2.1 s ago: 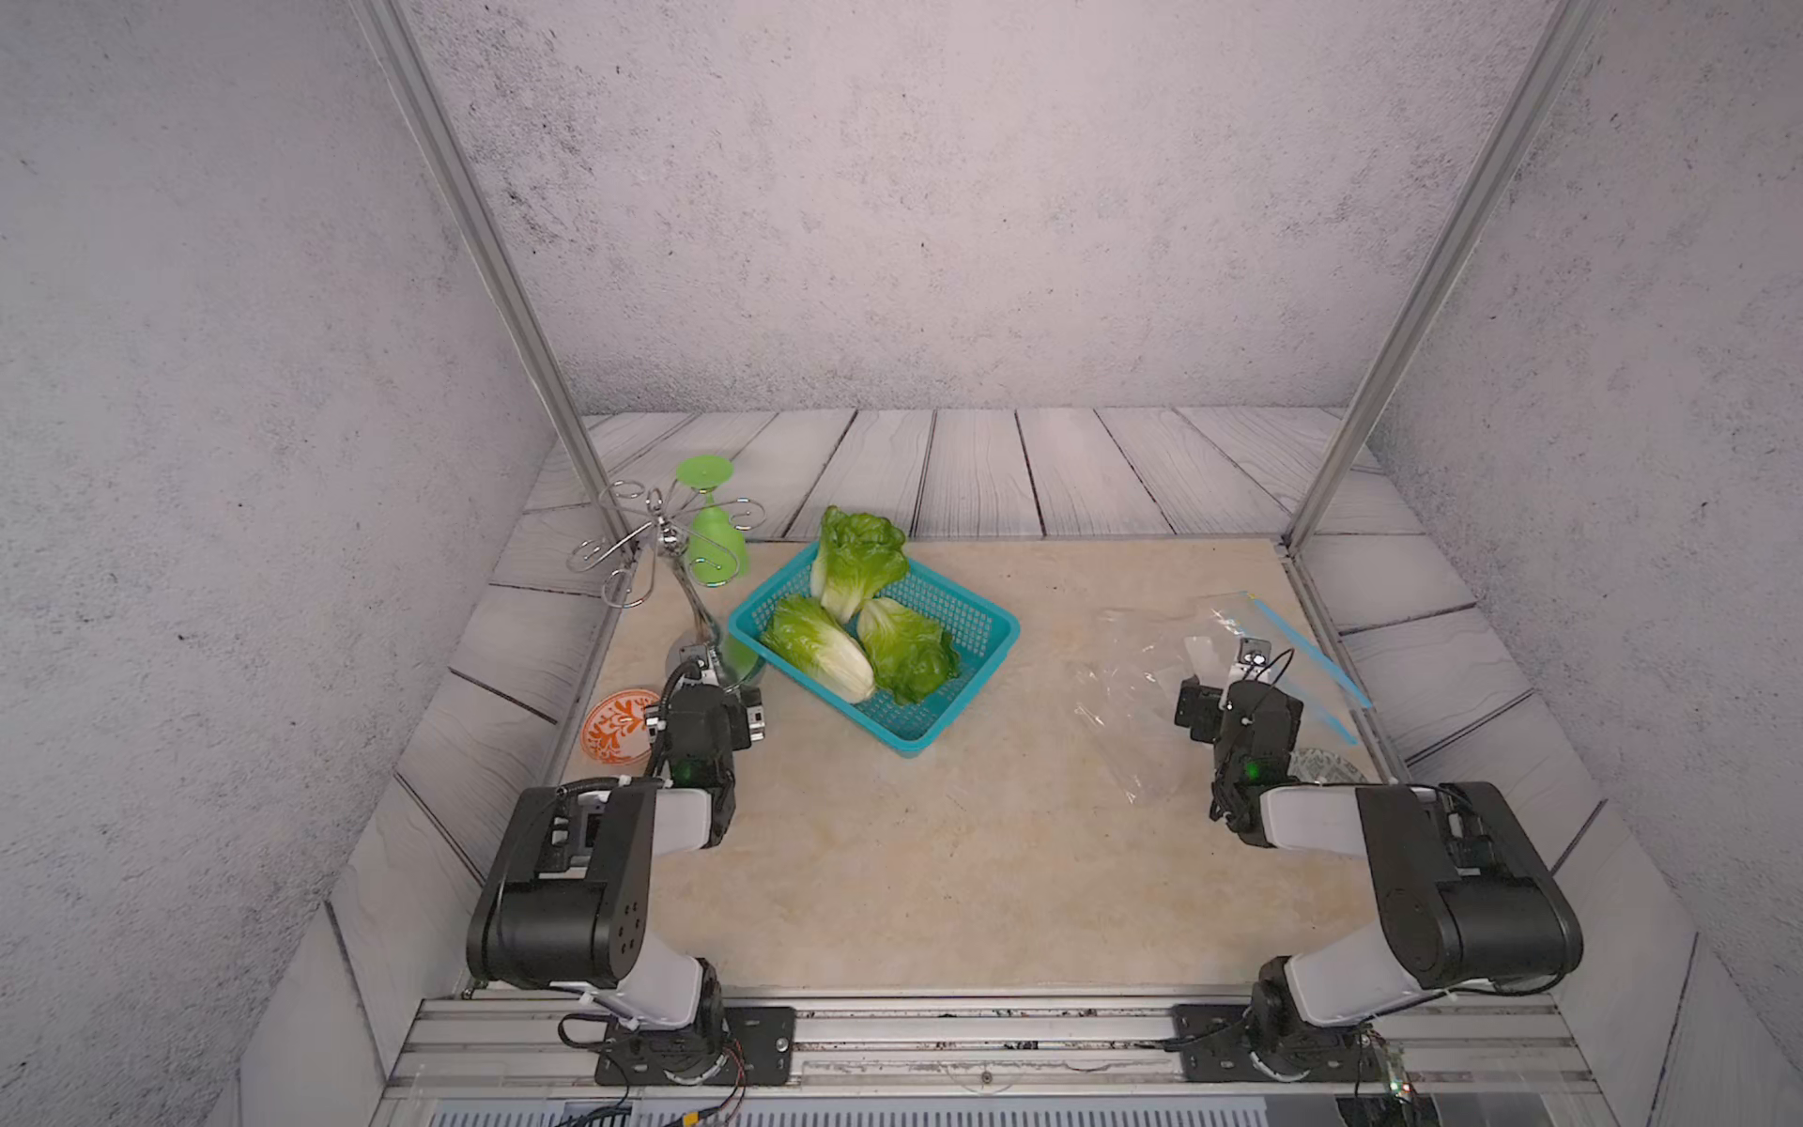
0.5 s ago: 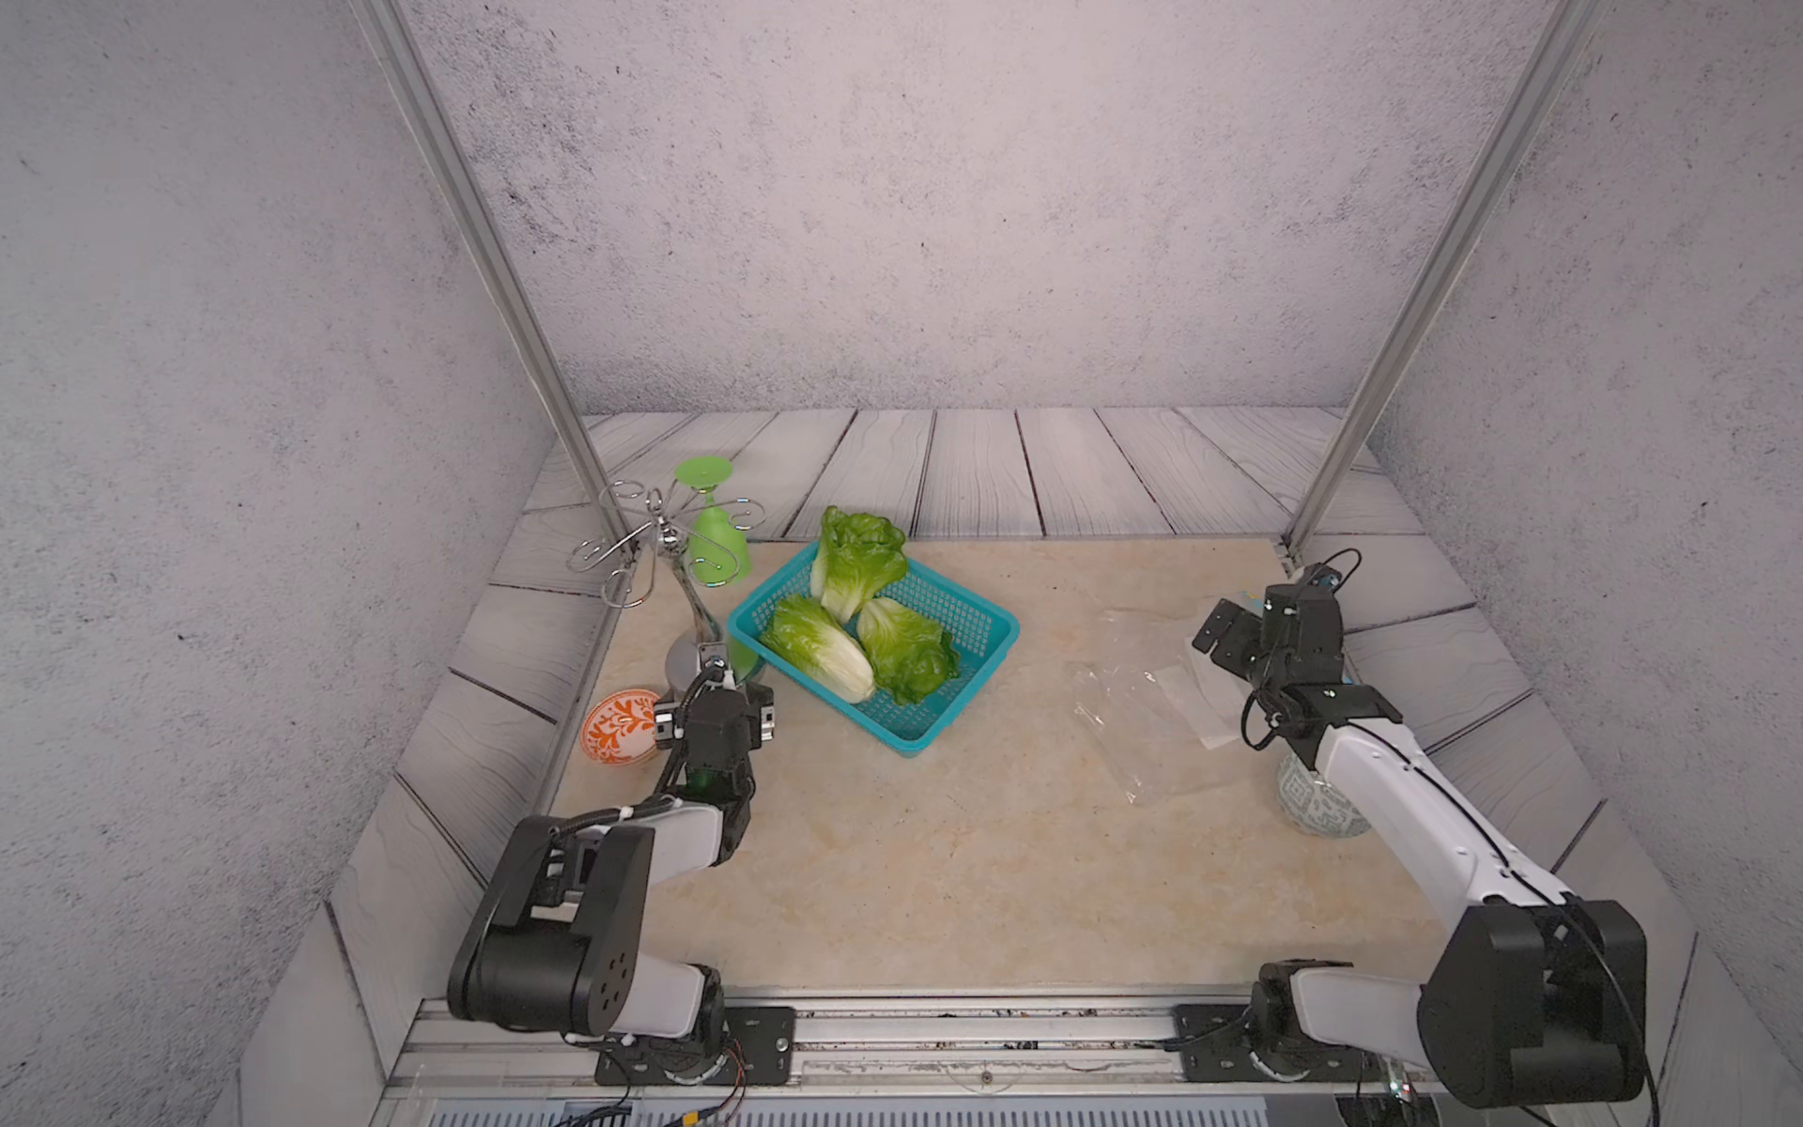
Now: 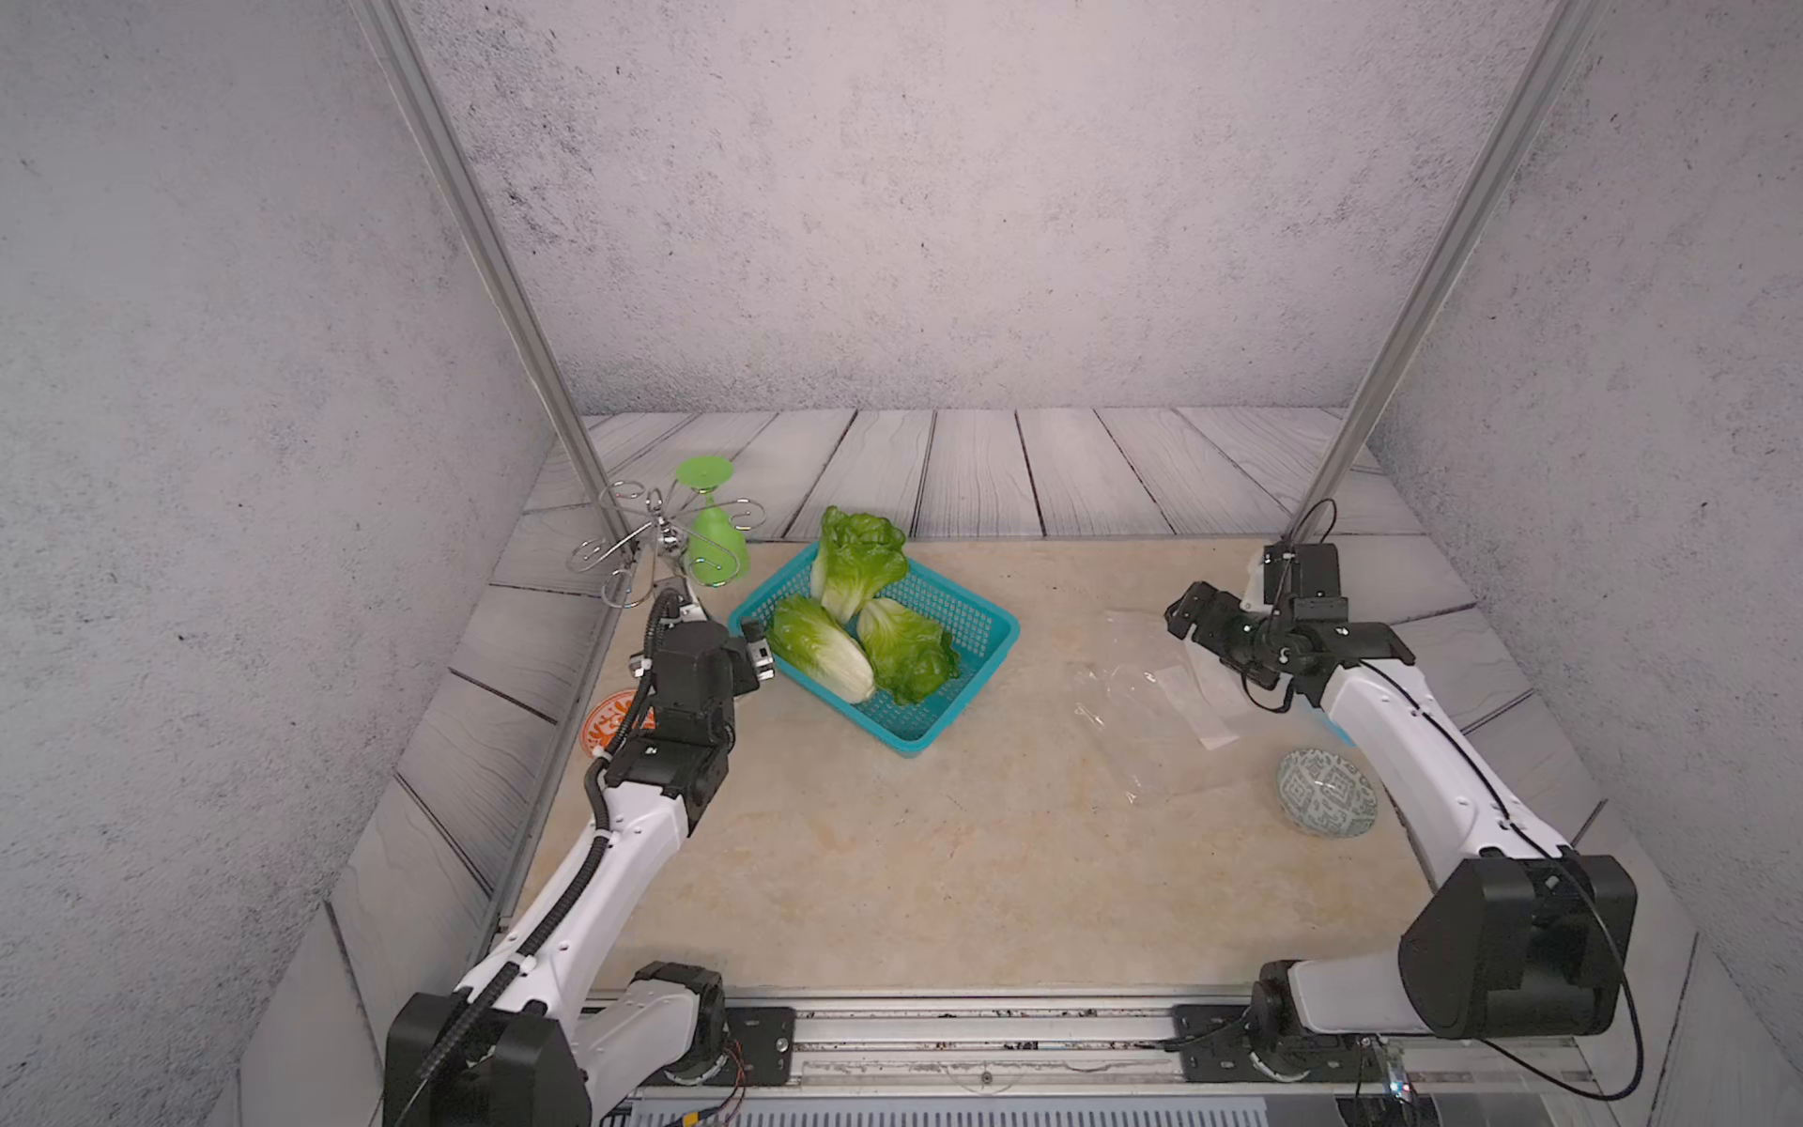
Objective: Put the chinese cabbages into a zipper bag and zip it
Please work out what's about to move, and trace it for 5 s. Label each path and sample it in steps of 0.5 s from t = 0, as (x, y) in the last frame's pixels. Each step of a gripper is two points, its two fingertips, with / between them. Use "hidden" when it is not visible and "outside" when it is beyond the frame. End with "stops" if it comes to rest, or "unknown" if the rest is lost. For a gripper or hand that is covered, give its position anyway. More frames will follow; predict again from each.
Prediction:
clear zipper bag with blue zip: (1217, 685) (1217, 685) (1217, 685) (1217, 685) (1216, 685) (1212, 685) (1208, 685) (1112, 671) (969, 686) (969, 764) (1003, 789)
robot's left gripper: (670, 644)/(746, 619) (741, 643)/(798, 631) (825, 660)/(877, 662) (879, 681)/(926, 685) (879, 682)/(926, 685) (888, 682)/(933, 685) (888, 682)/(933, 685) (852, 668)/(900, 668) (750, 659)/(799, 644) (889, 712)/(920, 700) (851, 752)/(905, 742)
robot's right gripper: (1166, 614)/(1225, 648) (1023, 623)/(1075, 640) (1150, 668)/(1213, 693) (1183, 697)/(1233, 743) (1174, 698)/(1212, 746) (1184, 720)/(1231, 771) (1204, 718)/(1215, 730) (1171, 593)/(1172, 593) (947, 735)/(947, 734) (981, 787)/(987, 786) (1026, 749)/(1047, 752)

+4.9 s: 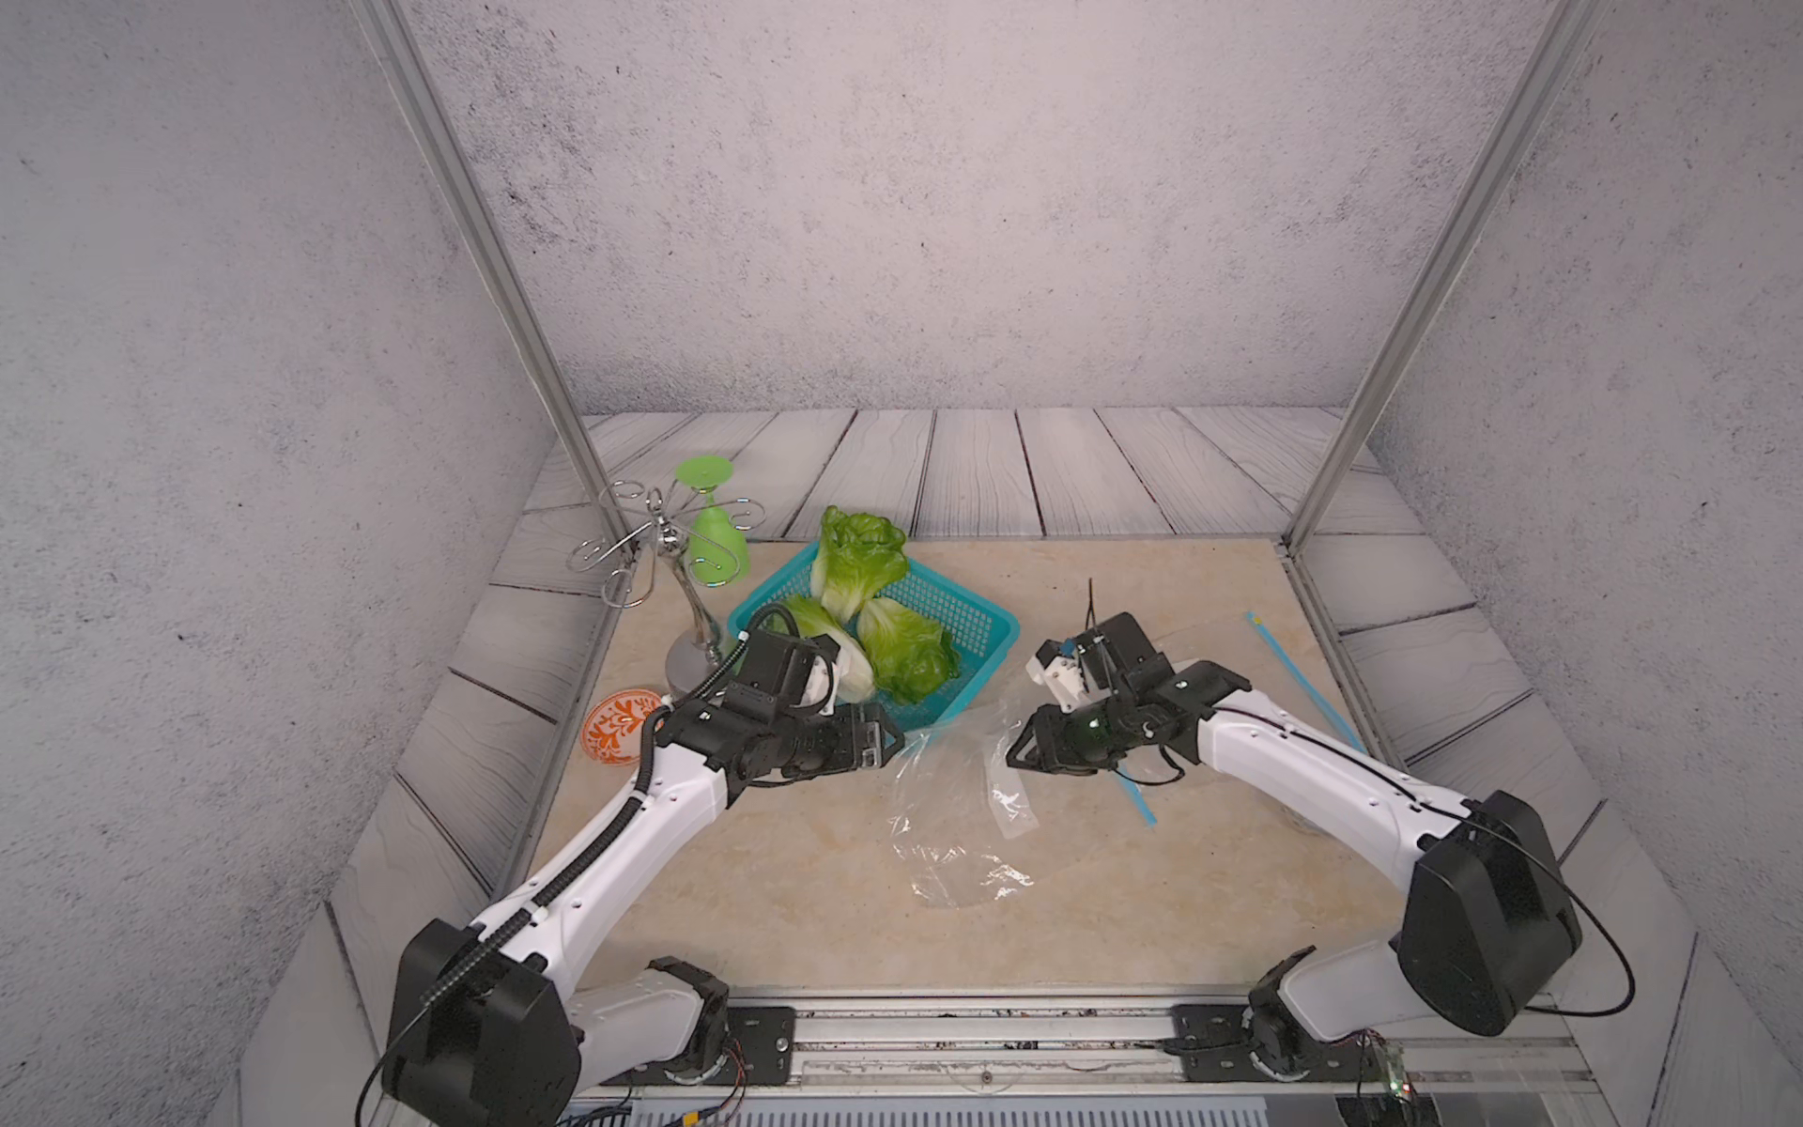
clear zipper bag with blue zip: (1003, 789) (1003, 789) (986, 781) (925, 758) (897, 796) (875, 781) (865, 753) (860, 745) (857, 747) (854, 749) (842, 743)
robot's left gripper: (856, 750)/(906, 739) (866, 799)/(918, 790) (914, 788)/(914, 788) (812, 749)/(813, 749) (798, 754)/(798, 754) (764, 716)/(796, 710) (832, 755)/(887, 762) (911, 773)/(938, 777) (909, 779)/(928, 783) (910, 774)/(930, 779) (931, 781)/(933, 781)
robot's right gripper: (1010, 760)/(1027, 761) (1044, 782)/(1070, 789) (1035, 790)/(1061, 799) (1035, 712)/(1075, 726) (996, 746)/(1021, 752) (990, 756)/(991, 756) (954, 717)/(955, 718) (934, 721)/(935, 722) stops

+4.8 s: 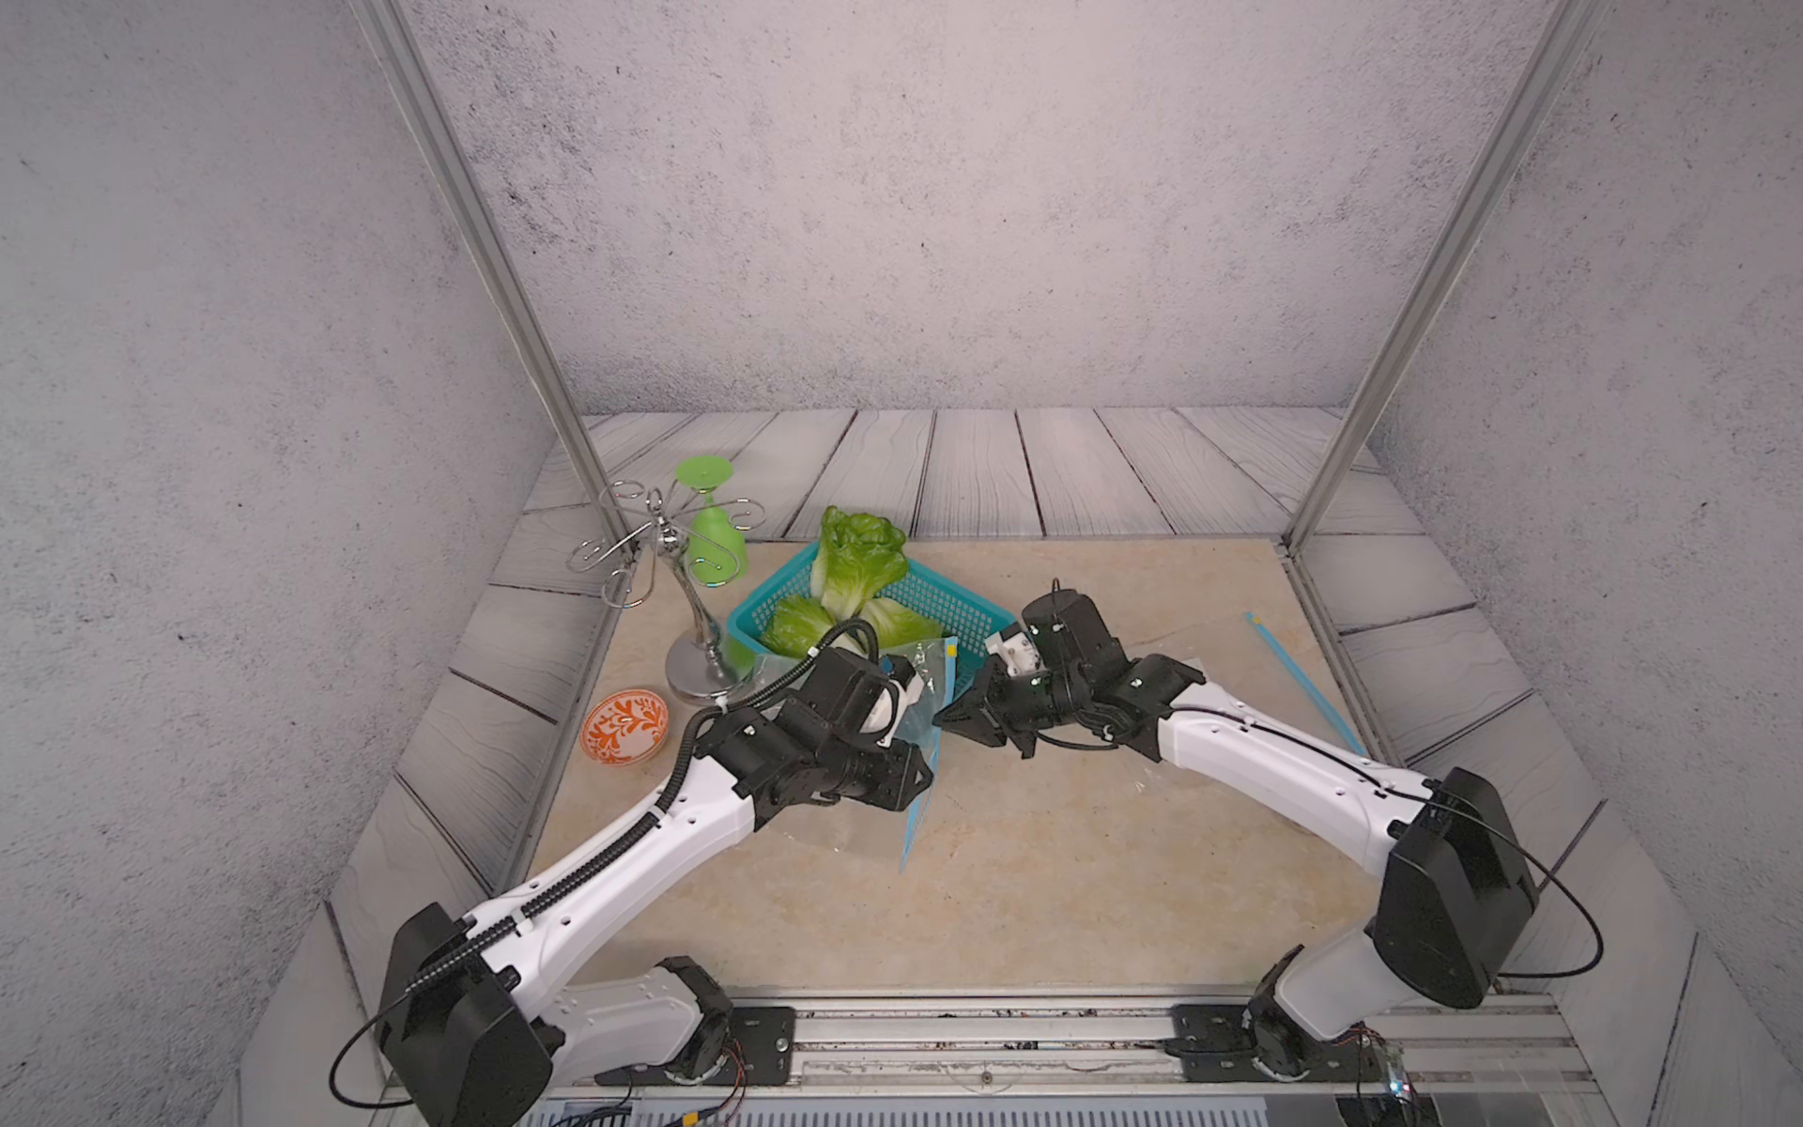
clear zipper bag with blue zip: (854, 747) (828, 738) (811, 735) (767, 729) (744, 721) (742, 718) (758, 725) (772, 730) (778, 728) (794, 723) (804, 726)
teal plastic basket: (873, 645) (873, 645) (873, 645) (873, 645) (883, 648) (932, 666) (983, 685) stops
chinese cabbage: (904, 648) (904, 648) (904, 648) (904, 648) (912, 651) (960, 669) (1009, 690) (1006, 694) (1007, 694) (1007, 697) (951, 742)
chinese cabbage: (856, 561) (856, 561) (856, 561) (856, 561) (861, 564) (899, 590) (939, 617) (940, 617) (941, 624) (955, 644) (965, 666)
chinese cabbage: (820, 648) (820, 648) (820, 648) (820, 648) (831, 653) (881, 681) (930, 710) stops
robot's left gripper: (917, 774)/(934, 779) (913, 782)/(913, 782) (910, 768)/(911, 768) (828, 740)/(828, 740) (816, 741)/(816, 741) (809, 732)/(809, 732) (831, 745)/(832, 745) (846, 749)/(847, 749) (844, 748)/(844, 748) (885, 746)/(885, 746) (882, 764)/(882, 764)
robot's right gripper: (934, 721)/(935, 722) (924, 706)/(953, 730) (905, 735)/(940, 748) (922, 702)/(964, 705) (967, 680)/(1009, 694) (1043, 698)/(1077, 708) (1032, 670)/(1091, 657) (999, 709)/(1051, 688) (1019, 698)/(1029, 694) (1030, 709)/(1040, 706) (958, 749)/(966, 749)

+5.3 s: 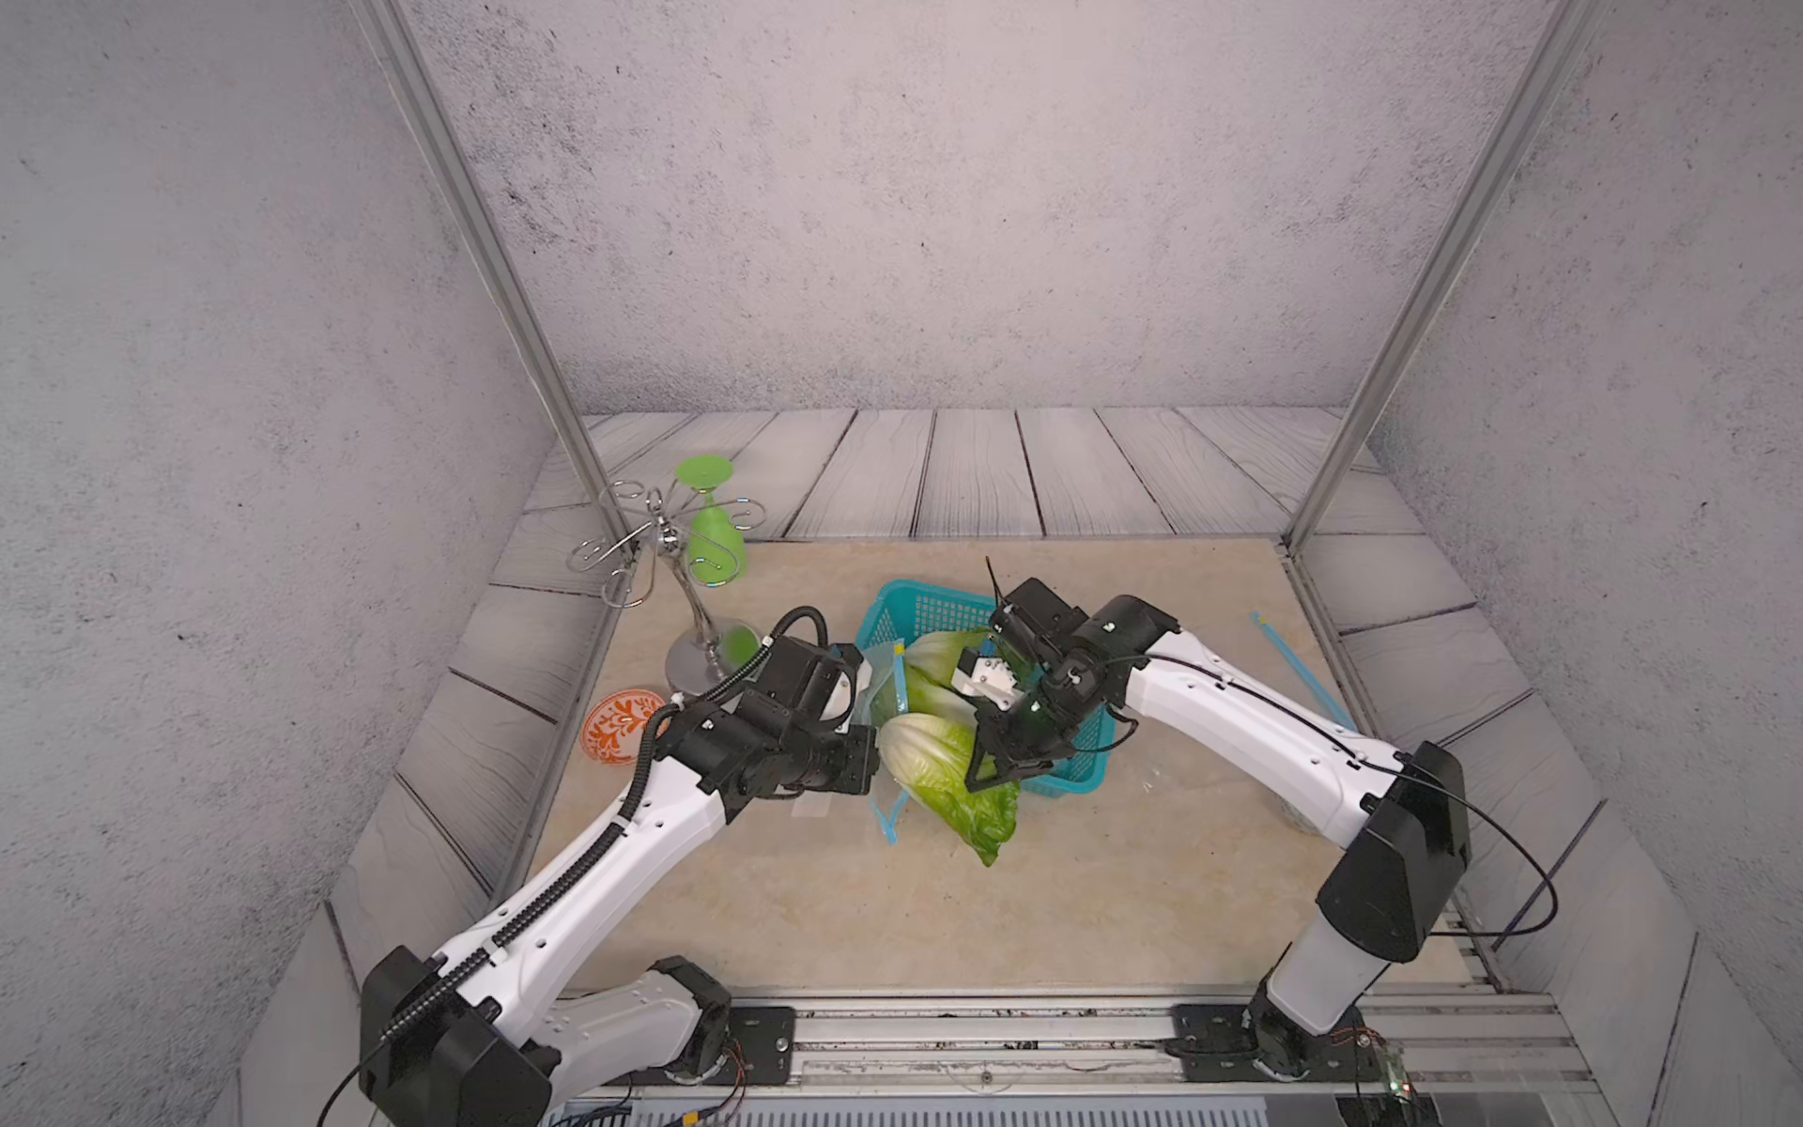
clear zipper bag with blue zip: (806, 733) (808, 735) (810, 708) (827, 685) (852, 664) (872, 649) (890, 671) (894, 681) (896, 685) (886, 677) (865, 693)
chinese cabbage: (949, 780) (935, 811) (930, 728) (930, 680) (929, 659) (914, 617) (913, 670) (897, 691) (890, 699) (873, 708) (859, 752)
robot's left gripper: (881, 762)/(881, 762) (914, 776)/(914, 776) (918, 789)/(918, 789) (948, 750)/(949, 750) (911, 770)/(911, 770) (946, 748)/(946, 748) (985, 717)/(985, 717) (946, 698)/(946, 698) (945, 699)/(945, 699) (911, 660)/(911, 660) (868, 666)/(868, 666)
robot's right gripper: (969, 787)/(977, 786) (948, 814)/(956, 813) (922, 722)/(927, 728) (909, 673)/(911, 681) (938, 679)/(940, 687) (921, 640)/(923, 648) (920, 672)/(933, 694) (962, 681)/(992, 715) (967, 696)/(999, 718) (944, 626)/(946, 627) (885, 623)/(885, 623)

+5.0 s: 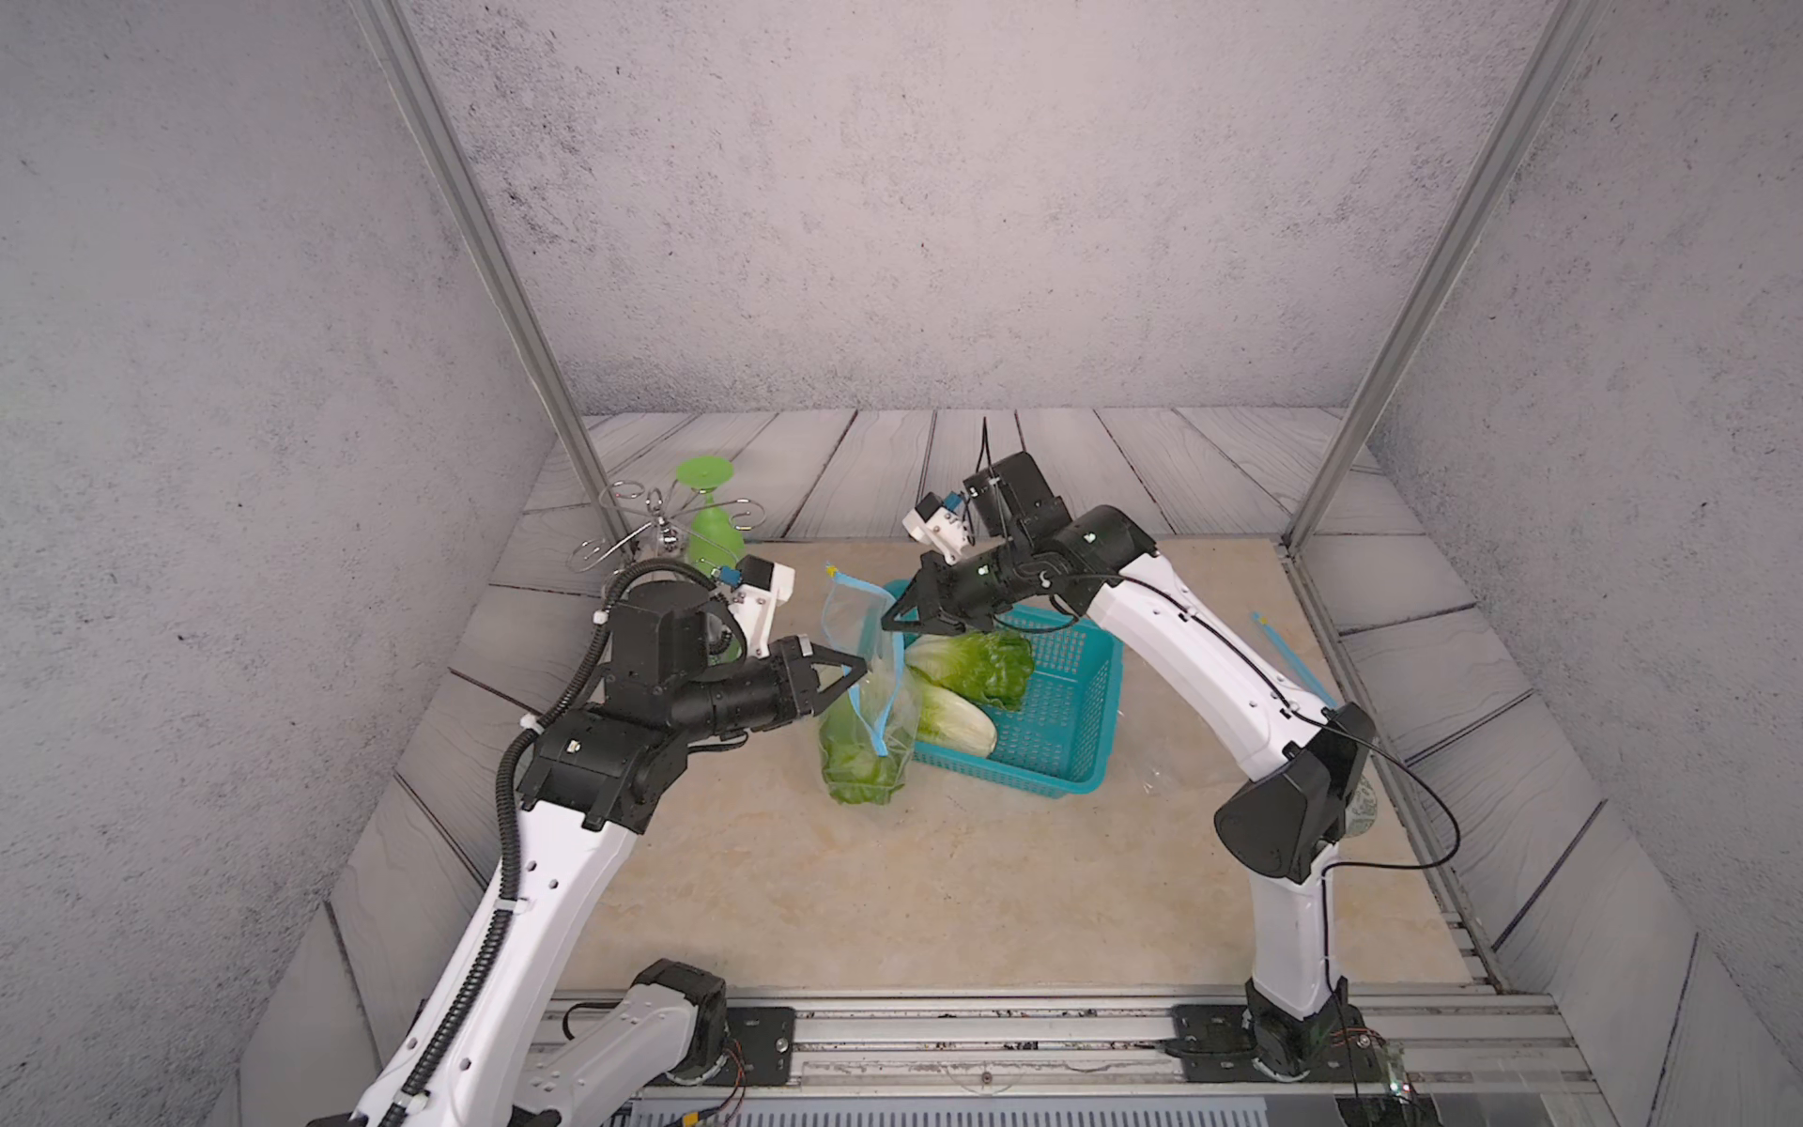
clear zipper bag with blue zip: (865, 693) (856, 760) (854, 782) (855, 775) (859, 775) (860, 775) (863, 779) (870, 797) (893, 792) stops
chinese cabbage: (859, 752) (848, 817) (848, 837) (851, 829) (856, 826) (857, 825) (857, 827) (848, 848) (881, 841) (900, 838) (901, 840)
chinese cabbage: (972, 668) (970, 668) (969, 668) (967, 666) (975, 650) (978, 640) (936, 686) (955, 749) (946, 749) (939, 744) (931, 741)
robot's left gripper: (868, 666)/(868, 666) (858, 683)/(858, 683) (868, 705)/(868, 705) (898, 706)/(898, 706) (909, 718)/(909, 718) (911, 714)/(911, 713) (909, 721)/(909, 721) (943, 713)/(943, 713) (982, 730)/(983, 730) (949, 709)/(949, 709) (952, 708)/(952, 708)
robot's right gripper: (885, 623)/(886, 623) (873, 673)/(873, 673) (946, 631)/(985, 645) (973, 644)/(1026, 660) (979, 651)/(982, 653) (1017, 629)/(1019, 630) (951, 676)/(953, 677) (982, 735)/(984, 736) (959, 714)/(961, 716) (967, 648)/(986, 681) (1024, 710)/(1043, 725)

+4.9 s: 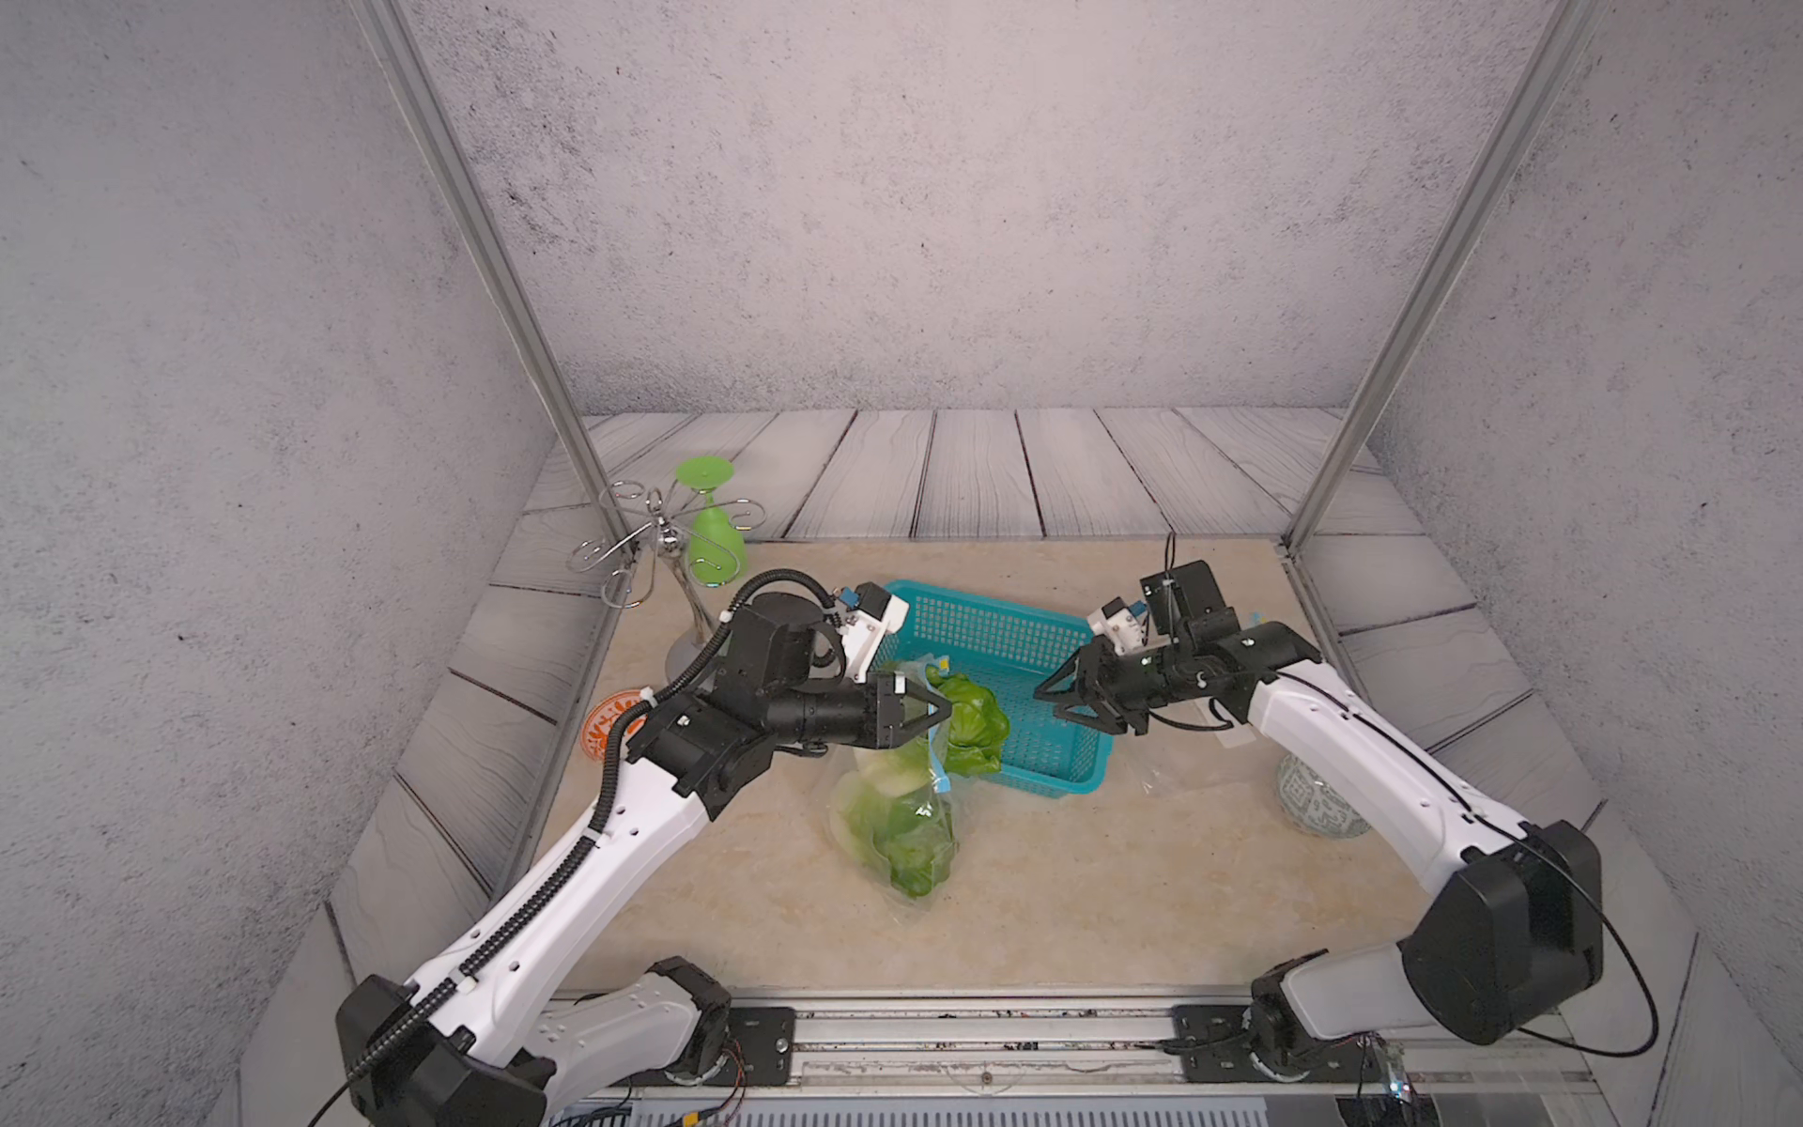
clear zipper bag with blue zip: (899, 786) (897, 791) (886, 826) (898, 820) (936, 778) (956, 762) (966, 758) stops
chinese cabbage: (901, 840) (895, 848) (875, 887) (890, 881) (930, 853) (951, 843) stops
chinese cabbage: (935, 735) (916, 757) (886, 789) (900, 781) (930, 741) (951, 736) (960, 741) stops
robot's left gripper: (951, 707)/(951, 707) (958, 713)/(958, 713) (959, 715)/(959, 715) (953, 713)/(953, 713) (940, 709)/(940, 709) (988, 708)/(993, 708) (941, 685)/(953, 685) (952, 730)/(958, 729) stops
robot's right gripper: (1035, 694)/(1052, 711) (946, 718)/(968, 730) (925, 762)/(951, 780) (946, 757)/(951, 759) (974, 703)/(977, 703) (1009, 648)/(1012, 649) (1007, 634)/(1012, 636) (1003, 620)/(1033, 638) (997, 665)/(1052, 670) (1022, 606)/(1078, 616) (1012, 657)/(1075, 652)

